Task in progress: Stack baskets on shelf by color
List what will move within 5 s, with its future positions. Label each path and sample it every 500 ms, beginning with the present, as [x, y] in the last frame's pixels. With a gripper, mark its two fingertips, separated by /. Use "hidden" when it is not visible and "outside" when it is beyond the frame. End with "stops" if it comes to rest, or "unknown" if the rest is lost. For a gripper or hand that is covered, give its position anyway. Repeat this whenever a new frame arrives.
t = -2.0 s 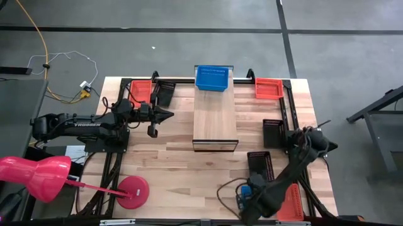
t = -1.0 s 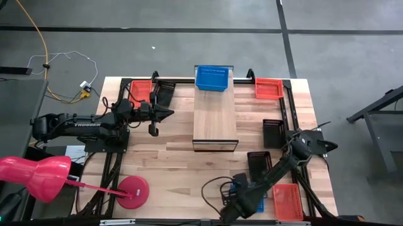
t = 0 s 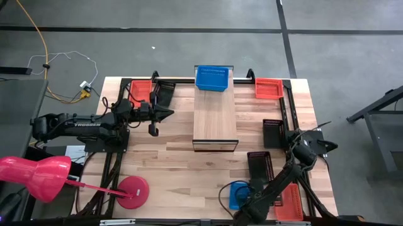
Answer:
blue basket: [246, 197] [230, 204] [217, 198] [214, 140] [211, 82] [214, 71] [212, 73] [211, 75] [211, 78] stops
robot's right gripper: [259, 196]/[266, 196] [263, 197]/[263, 197] [224, 182]/[224, 182] [233, 79]/[233, 79] [222, 67]/[222, 67] [227, 68]/[227, 68] [227, 70]/[227, 70] [225, 73]/[225, 73] [223, 72]/[229, 71] [238, 77]/[246, 72] [248, 89]/[255, 83]

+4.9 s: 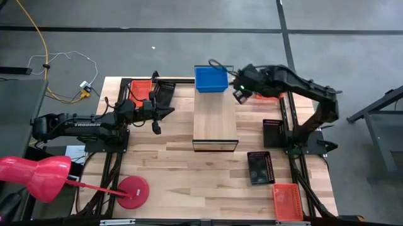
red basket: [269, 89] [269, 89] [269, 89] [269, 89] [269, 89] [267, 89] [261, 89] [260, 90] [259, 91] [256, 94] [255, 95]
robot's right gripper: [245, 85]/[252, 80] [264, 89]/[272, 88] [272, 87]/[279, 89] [275, 88]/[282, 91] [279, 90]/[284, 91] [277, 93]/[282, 94] [269, 95]/[274, 95] [271, 91]/[276, 92] [271, 94]/[276, 95] [263, 100]/[268, 100] [263, 93]/[268, 94]

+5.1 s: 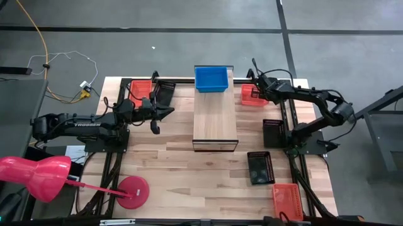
red basket: [255, 95] [255, 96] [255, 98] [244, 101] [230, 104] [216, 108] stops
robot's left gripper: [174, 109]/[174, 109] [174, 111]/[174, 111] [174, 110]/[174, 110] [174, 111]/[174, 111] [174, 110]/[174, 110] [174, 110]/[174, 110] [174, 111]/[174, 111] [174, 106]/[174, 106] [174, 99]/[175, 103] [148, 106]/[153, 112] [141, 103]/[146, 109]
robot's right gripper: [264, 94]/[268, 94] [274, 96]/[274, 96] [275, 90]/[275, 90] [246, 109]/[246, 109] [232, 106]/[232, 106] [227, 104]/[229, 104] [232, 101]/[240, 98] [256, 110]/[262, 106] [246, 105]/[250, 101] [244, 105]/[247, 100] [244, 106]/[246, 100]

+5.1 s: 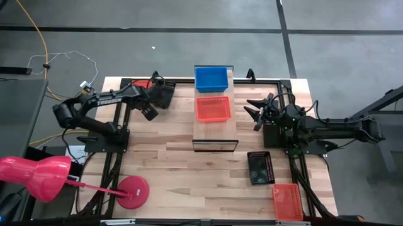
red basket: [140, 94] [140, 94] [132, 82] [157, 82] [181, 89] [199, 98] [214, 106] [215, 108] [215, 112] stops
robot's left gripper: [140, 102]/[145, 108] [139, 103]/[142, 107] [136, 98]/[136, 98] [152, 90]/[152, 90] [180, 107]/[180, 107] [199, 106]/[199, 106] [200, 109]/[200, 109] [202, 110]/[200, 111] [198, 101]/[195, 104] [186, 111]/[186, 112] [180, 121]/[180, 121]
robot's right gripper: [244, 106]/[246, 100] [244, 106]/[246, 100] [244, 106]/[246, 100] [244, 106]/[246, 100] [244, 106]/[246, 101] [243, 107]/[246, 102] [243, 108]/[245, 102] [243, 108]/[245, 102] [243, 106]/[246, 101] [242, 111]/[244, 105] [236, 123]/[236, 123]

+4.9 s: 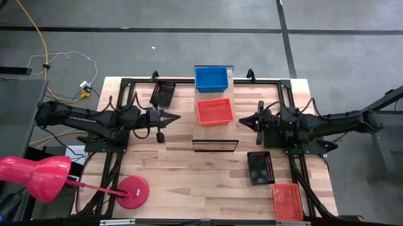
red basket: [215, 112] [215, 112] [215, 112] [215, 108] [214, 105] [213, 103] stops
red basket: [215, 112] [215, 112] [215, 112] [215, 108] [214, 105] [213, 103] stops
robot's left gripper: [180, 117]/[181, 117] [190, 128]/[190, 128] [203, 128]/[203, 128] [203, 119]/[203, 119] [203, 119]/[203, 119] [203, 120]/[203, 120] [202, 117]/[202, 117] [190, 114]/[190, 114] [171, 113]/[171, 113] stops
robot's right gripper: [238, 120]/[238, 120] [230, 129]/[230, 129] [230, 127]/[230, 127] [230, 123]/[230, 123] [229, 116]/[229, 116] [229, 107]/[229, 107] [231, 103]/[231, 103] [240, 105]/[240, 105] [245, 114]/[245, 113] [263, 162]/[266, 159] [283, 192]/[285, 187]

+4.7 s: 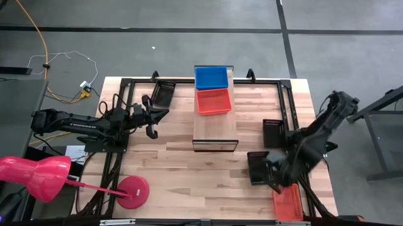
red basket: [288, 202] [287, 202] [287, 202] [286, 202] [259, 167] [232, 132] [220, 115] [217, 109] [215, 103] stops
robot's right gripper: [274, 181]/[277, 178] [283, 187]/[284, 182] [282, 183]/[283, 178] [286, 184]/[286, 183] [282, 184]/[282, 184] [247, 151]/[247, 151] [236, 97]/[236, 97] [227, 97]/[227, 97] [230, 100]/[230, 100] [229, 99]/[230, 98] [231, 96]/[234, 93]

